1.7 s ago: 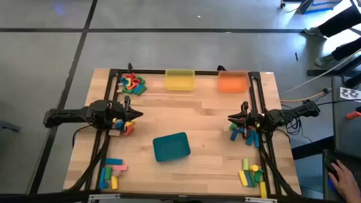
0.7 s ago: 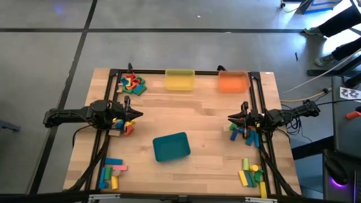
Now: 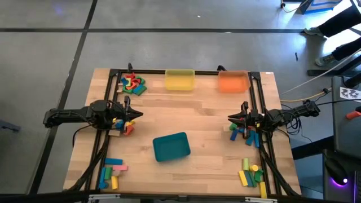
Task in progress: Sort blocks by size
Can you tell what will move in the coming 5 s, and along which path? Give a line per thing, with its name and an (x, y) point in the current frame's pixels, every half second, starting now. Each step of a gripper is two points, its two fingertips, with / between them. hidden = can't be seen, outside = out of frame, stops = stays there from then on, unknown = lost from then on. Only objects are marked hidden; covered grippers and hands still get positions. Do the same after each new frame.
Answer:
robot's right gripper: (228, 120)/(228, 118) (228, 118)/(228, 116) (228, 115)/(228, 113) (229, 111)/(229, 109) (232, 116)/(233, 114) (231, 126)/(239, 118) (232, 127)/(239, 121) (232, 128)/(238, 124) (233, 127)/(237, 124) (229, 115)/(232, 112) (230, 91)/(234, 88)

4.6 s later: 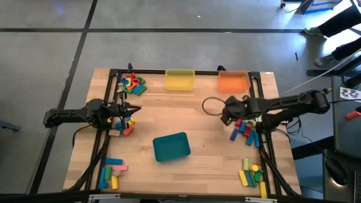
robot's right gripper: (228, 109)/(232, 106) (229, 88)/(234, 86) (228, 80)/(232, 78) (225, 81)/(229, 79) (225, 82)/(231, 78) (231, 93)/(238, 89) (235, 112)/(243, 108) (236, 121)/(244, 119) (235, 122)/(244, 121) (234, 122)/(242, 121) (235, 122)/(239, 121)

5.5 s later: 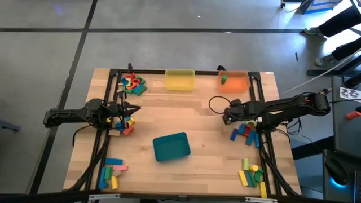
robot's right gripper: (232, 115)/(236, 113) (227, 91)/(231, 89) (226, 85)/(230, 84) (224, 84)/(228, 83) (222, 85)/(228, 83) (222, 82)/(229, 79) (224, 112)/(231, 106) (228, 136)/(236, 131) (235, 155)/(245, 151) (241, 161)/(251, 159) (241, 164)/(251, 162)

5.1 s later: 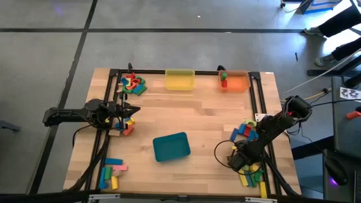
light green cylinder block: (246, 164) (246, 164) hidden hidden hidden hidden hidden hidden hidden hidden (242, 81)
robot's right gripper: (241, 164)/(250, 162) (241, 163)/(246, 162) (229, 152)/(233, 150) (221, 125)/(225, 123) (225, 103)/(229, 101) (231, 81)/(236, 80) (228, 79)/(233, 79) (227, 81)/(233, 80) (229, 81)/(237, 80) (232, 105)/(239, 103) (232, 123)/(240, 121)

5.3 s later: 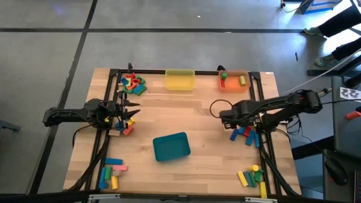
blue cylinder block: (242, 129) (242, 129) (241, 130) (240, 129) hidden hidden hidden hidden hidden hidden (228, 83)
robot's right gripper: (237, 126)/(245, 125) (238, 128)/(246, 127) (237, 129)/(245, 129) (238, 129)/(242, 129) (234, 124)/(238, 123) (235, 103)/(240, 102) (234, 81)/(239, 80) (230, 76)/(235, 75) (228, 80)/(233, 79) (226, 80)/(232, 79) (230, 84)/(235, 83)

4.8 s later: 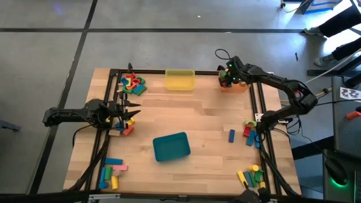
robot's right gripper: (227, 80)/(232, 79) (228, 90)/(233, 88) (215, 113)/(218, 109) (208, 121)/(210, 116) (200, 133)/(201, 123) (224, 147)/(228, 139) (245, 162)/(249, 155) (251, 171)/(255, 163) (253, 173)/(256, 165) (254, 171)/(257, 162) (252, 170)/(261, 167)

